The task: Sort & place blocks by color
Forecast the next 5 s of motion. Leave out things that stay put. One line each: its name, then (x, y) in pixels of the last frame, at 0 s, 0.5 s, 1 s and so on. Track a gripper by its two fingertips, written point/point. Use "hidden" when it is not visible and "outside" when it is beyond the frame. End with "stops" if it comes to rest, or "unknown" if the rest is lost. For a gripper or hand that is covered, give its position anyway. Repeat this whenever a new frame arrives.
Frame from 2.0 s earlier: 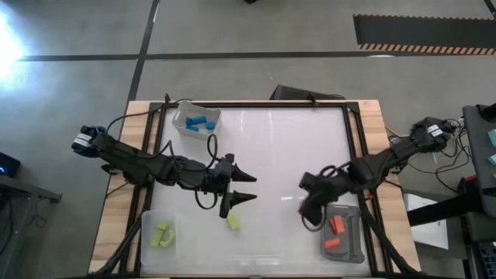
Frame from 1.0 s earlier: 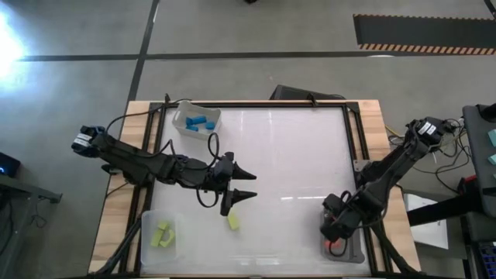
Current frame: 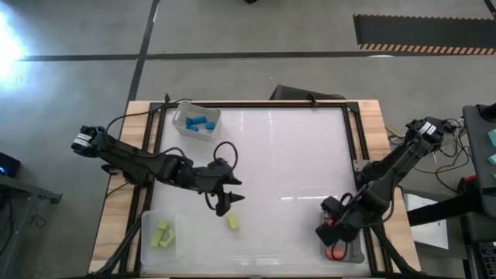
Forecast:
green rectangular block: (233, 221) (233, 221) (233, 221) (234, 223) hidden hidden hidden hidden (139, 236) (146, 243) (152, 248)
robot's left gripper: (242, 184)/(245, 197) (229, 204)/(225, 218) (235, 214)/(226, 225) (237, 218)/(229, 227) (234, 221)/(229, 226) (235, 217)/(231, 222) (231, 207)/(230, 214) (186, 228)/(189, 232) (138, 233)/(145, 237) (146, 241)/(151, 246) (149, 248)/(155, 252)
robot's right gripper: (324, 237)/(332, 232) (313, 234)/(319, 228) (310, 232)/(315, 227) (309, 231)/(314, 225) (308, 230)/(313, 224) (306, 226)/(311, 220) (297, 209)/(302, 202) (289, 192)/(294, 185) stops

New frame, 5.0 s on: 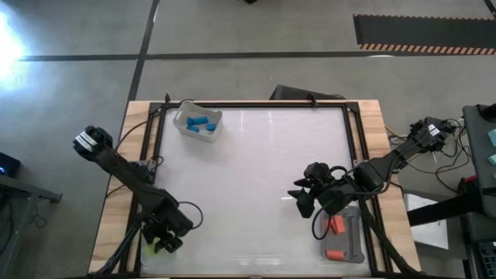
robot's left gripper: (149, 248)/(155, 252) (150, 248)/(155, 253) (150, 248)/(157, 255) (193, 230)/(193, 237) (204, 179)/(204, 180) (195, 165)/(195, 165) (188, 166)/(188, 166) (188, 167)/(188, 167) (194, 171)/(194, 171) (197, 174)/(197, 174) (197, 176)/(197, 176)
robot's right gripper: (289, 192)/(294, 184) (288, 192)/(294, 184) (288, 192)/(293, 184) (277, 198)/(279, 186) (270, 171)/(273, 158) (270, 156)/(272, 144) (292, 152)/(295, 140) (312, 143)/(316, 133) (318, 146)/(321, 137) (314, 149)/(317, 142) (313, 149)/(317, 143)

